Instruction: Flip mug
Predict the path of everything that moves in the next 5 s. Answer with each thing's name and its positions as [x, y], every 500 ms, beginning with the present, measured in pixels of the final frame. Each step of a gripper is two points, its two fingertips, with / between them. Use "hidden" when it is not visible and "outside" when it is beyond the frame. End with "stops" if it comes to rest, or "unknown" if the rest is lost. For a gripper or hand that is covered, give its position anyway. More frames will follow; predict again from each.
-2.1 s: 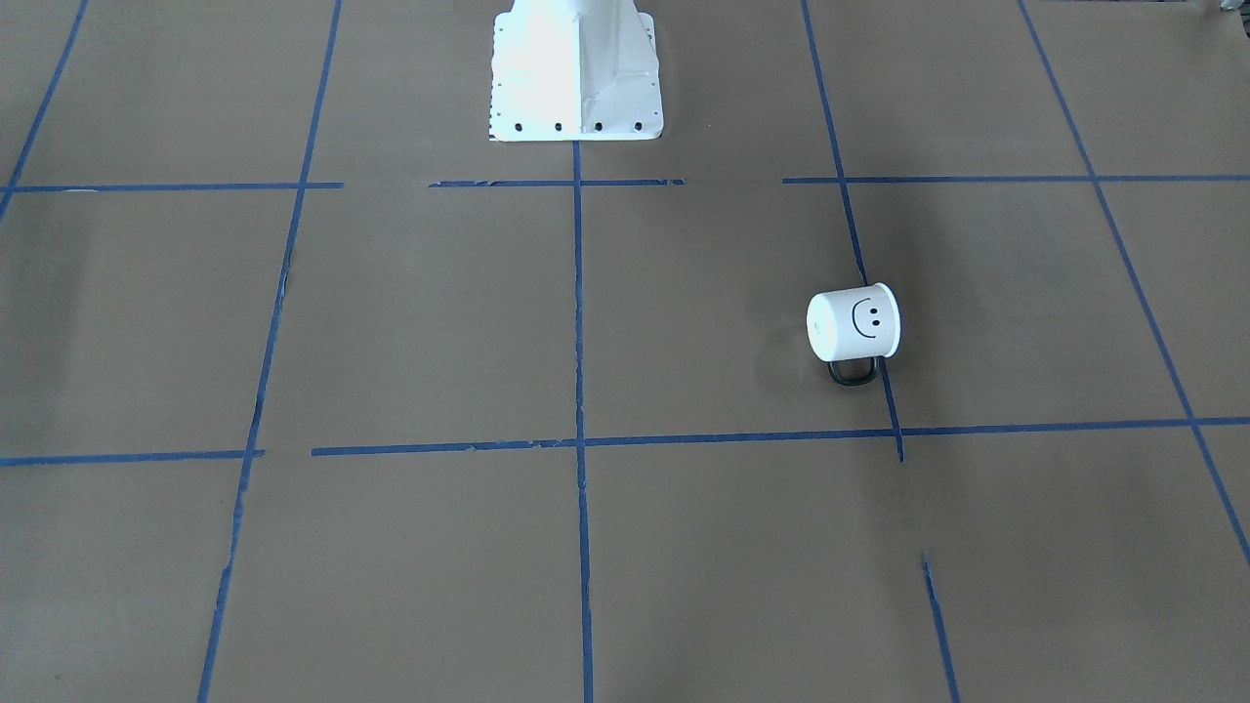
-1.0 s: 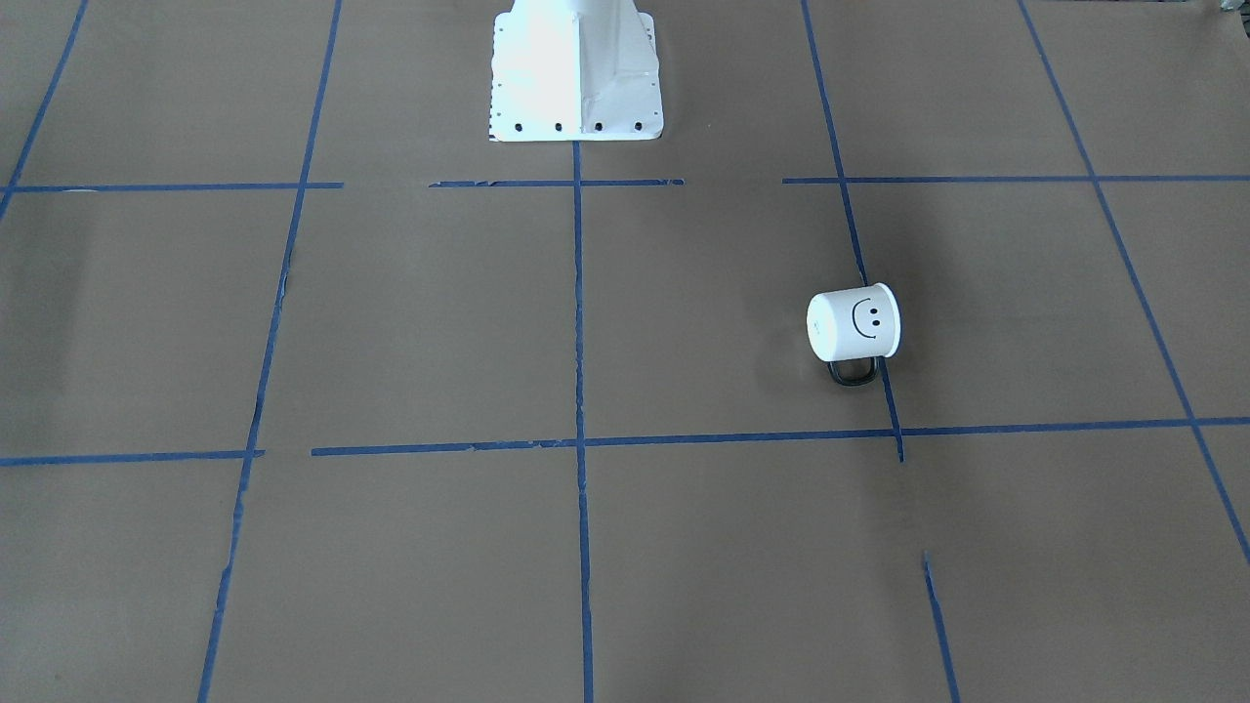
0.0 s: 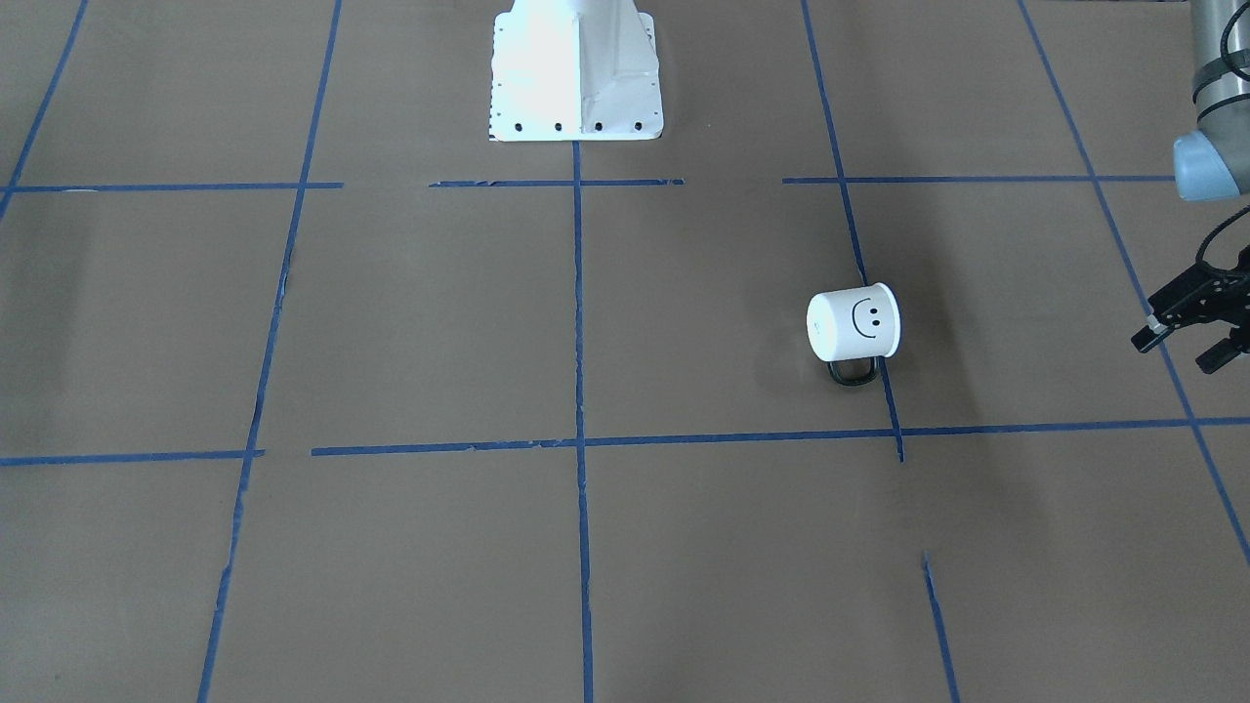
white smiley mug with black handle: [853, 326] [853, 326] [853, 326] [853, 326] [853, 326] [853, 326] [853, 326] [851, 326] [823, 322] [769, 326] [714, 331]
robot's left gripper: [1191, 365]/[1133, 345] [1131, 337]/[1092, 316] [1055, 331]/[1027, 307] [988, 326]/[972, 299] [909, 309]/[903, 281] [892, 313]/[885, 287] [868, 327]/[858, 302] [854, 330]/[846, 313] [812, 312]/[811, 311] [745, 290]/[743, 289] [677, 314]/[674, 313]

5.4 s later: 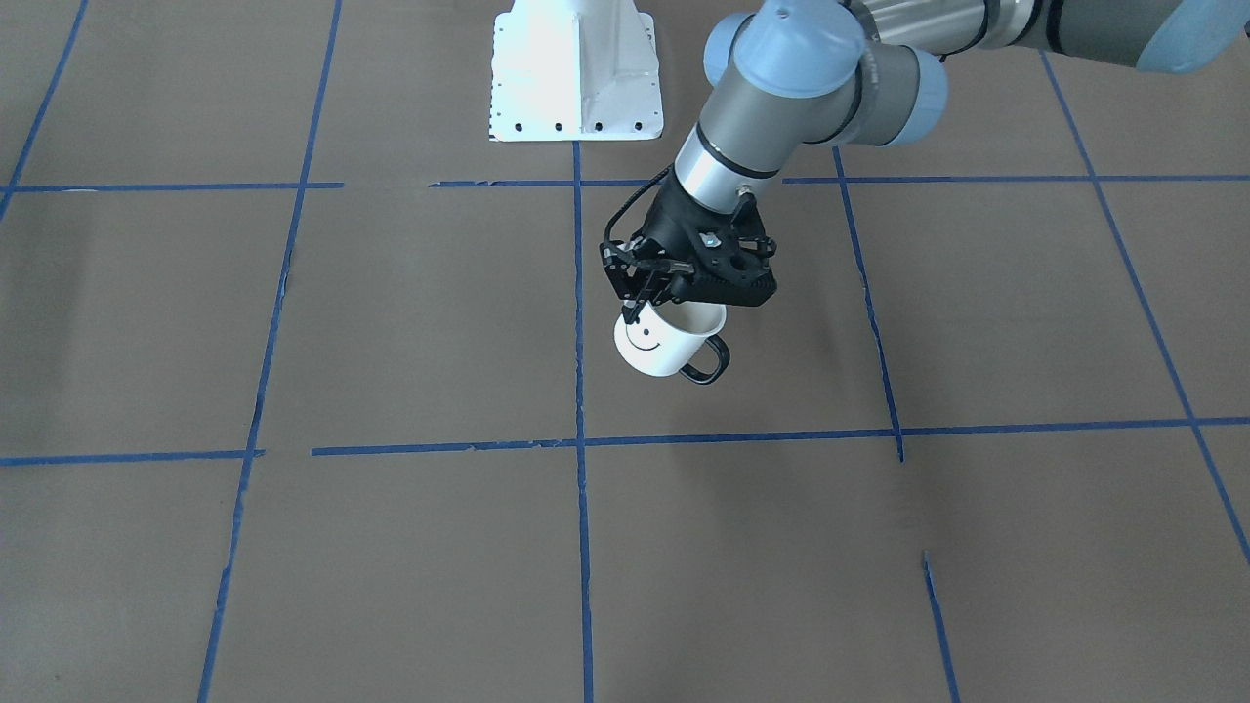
white smiley mug with black handle: [670, 334] [628, 337] [598, 339] [594, 337] [590, 336] stops
robot's left gripper: [631, 323]/[627, 323] [563, 334]/[559, 334] [551, 342]/[547, 342] [557, 341]/[553, 340] [552, 332]/[548, 332] [557, 331]/[543, 329] [579, 325]/[510, 315] [629, 330]/[549, 320] [774, 355]/[688, 339] [974, 392]/[885, 370] [1206, 350]/[1116, 333]

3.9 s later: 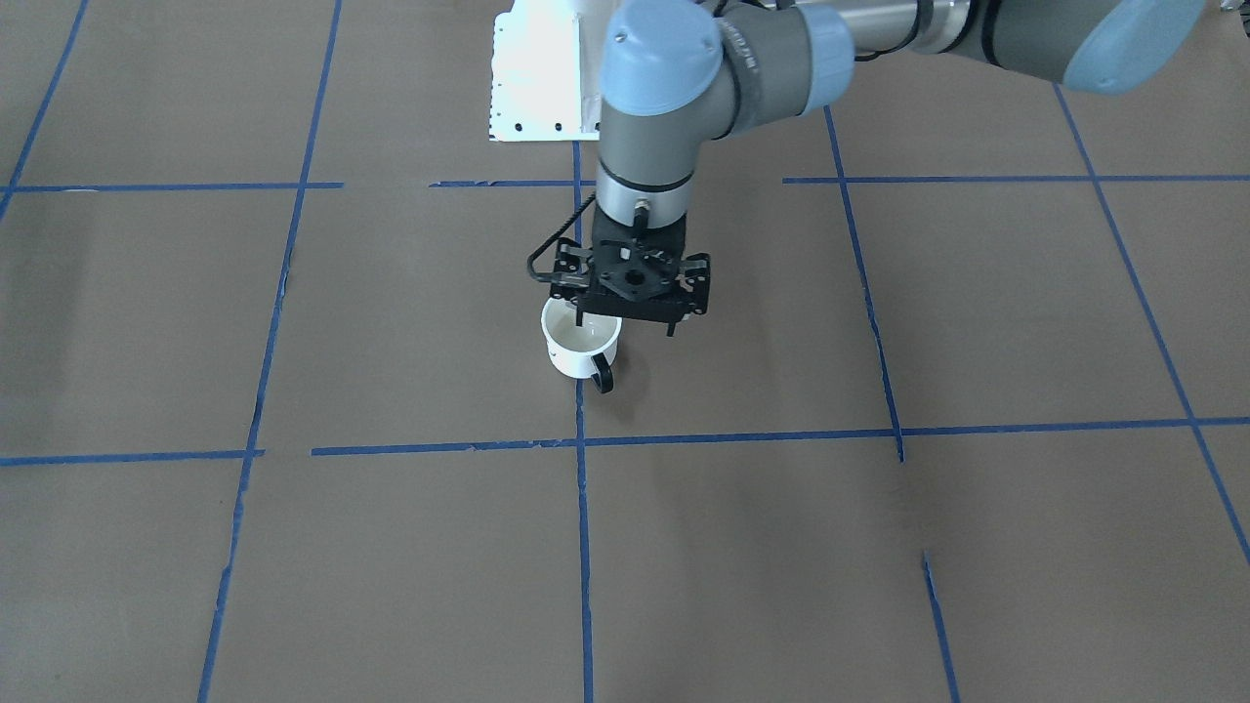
robot's left gripper: [736, 348]/[651, 333] [924, 389]/[835, 369] [1150, 369]/[1061, 352] outside/[1242, 291] outside outside outside outside outside stops

